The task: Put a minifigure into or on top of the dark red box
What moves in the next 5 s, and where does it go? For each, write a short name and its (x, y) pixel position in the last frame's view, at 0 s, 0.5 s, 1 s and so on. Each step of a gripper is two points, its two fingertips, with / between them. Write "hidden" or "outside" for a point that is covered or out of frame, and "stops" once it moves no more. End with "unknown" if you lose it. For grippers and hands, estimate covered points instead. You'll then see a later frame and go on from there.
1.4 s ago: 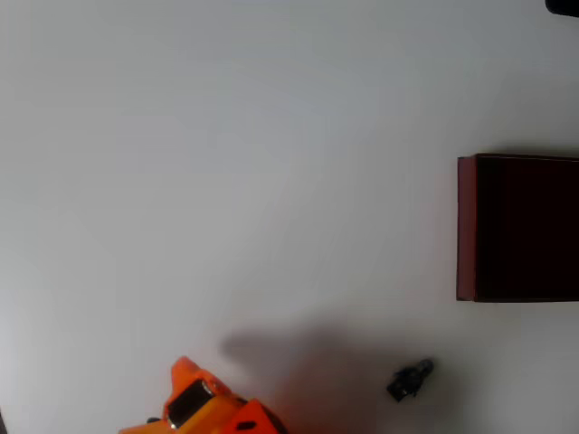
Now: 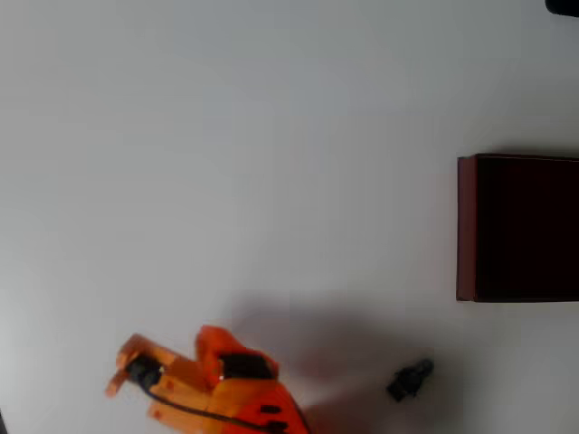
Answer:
orange robot gripper: (200, 338)/(206, 328) (267, 355)/(279, 352) (335, 373)/(351, 376) (398, 371)/(422, 380) (407, 375)/(438, 398) (406, 375)/(439, 399) (401, 375)/(435, 399) (399, 375)/(431, 396) (402, 375)/(423, 390) (406, 375)/(421, 387) (430, 343)/(446, 354)

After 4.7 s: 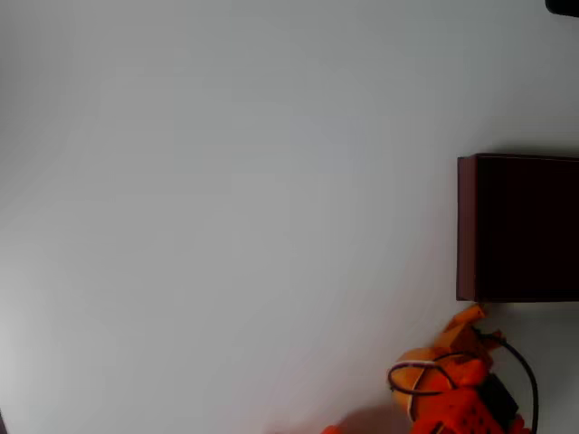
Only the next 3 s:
orange robot gripper: (407, 374)/(422, 387) (445, 322)/(462, 333) (483, 270)/(502, 278) (511, 230)/(534, 237) (454, 249)/(483, 251) (261, 306)/(267, 297) (214, 343)/(221, 335)

